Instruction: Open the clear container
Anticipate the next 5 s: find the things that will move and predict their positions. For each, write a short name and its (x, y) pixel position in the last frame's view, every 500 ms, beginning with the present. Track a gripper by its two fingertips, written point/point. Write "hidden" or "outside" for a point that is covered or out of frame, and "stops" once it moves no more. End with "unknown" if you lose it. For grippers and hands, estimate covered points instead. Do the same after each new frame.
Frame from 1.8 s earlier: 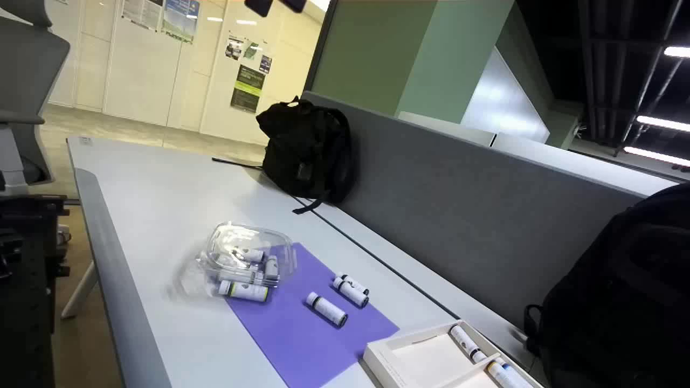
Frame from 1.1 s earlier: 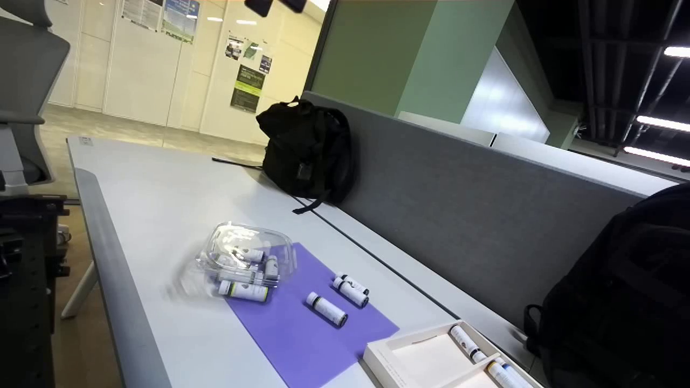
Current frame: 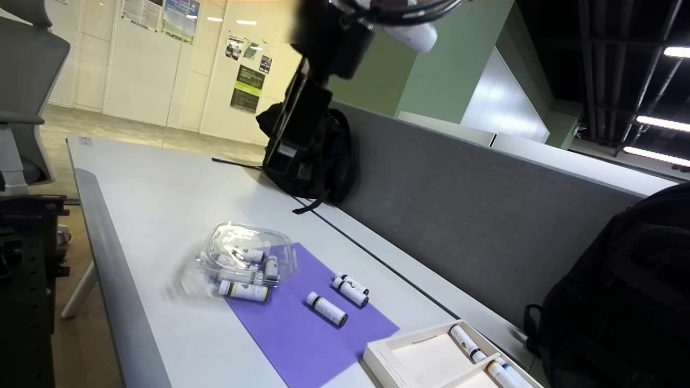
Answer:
gripper: (278, 170)/(280, 139) (273, 182)/(277, 150) (260, 201)/(262, 166) (219, 252)/(224, 209) (201, 291)/(206, 243) (200, 289)/(205, 240) (202, 278)/(209, 231) (204, 276)/(212, 228) (205, 275)/(214, 227) (206, 270)/(219, 224) (209, 268)/(222, 222)

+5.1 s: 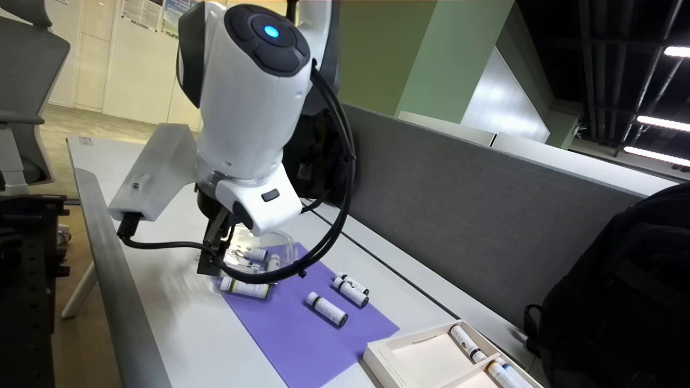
gripper: (209, 268)/(222, 222) (200, 271)/(216, 225) (199, 270)/(215, 226) (203, 268)/(219, 224) (206, 266)/(221, 222) (208, 262)/(222, 219) (209, 261)/(224, 218) (226, 249)/(238, 207) (234, 245)/(243, 203) (243, 242)/(248, 199) (254, 234)/(256, 192)

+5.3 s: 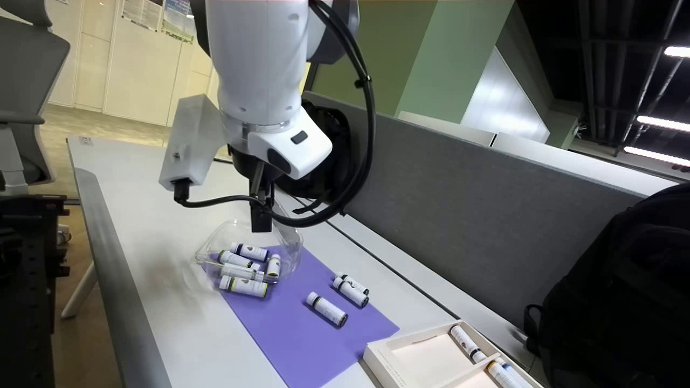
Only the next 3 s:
clear plastic hinged container: (251, 246) (254, 246) (258, 247) (267, 250) (273, 256) (279, 264) (284, 272)
gripper: (260, 229)/(260, 188) (273, 225)/(271, 183) (289, 228)/(287, 185) (314, 231)/(311, 187) (339, 238)/(336, 192) (329, 250)/(326, 205) (282, 276)/(282, 232)

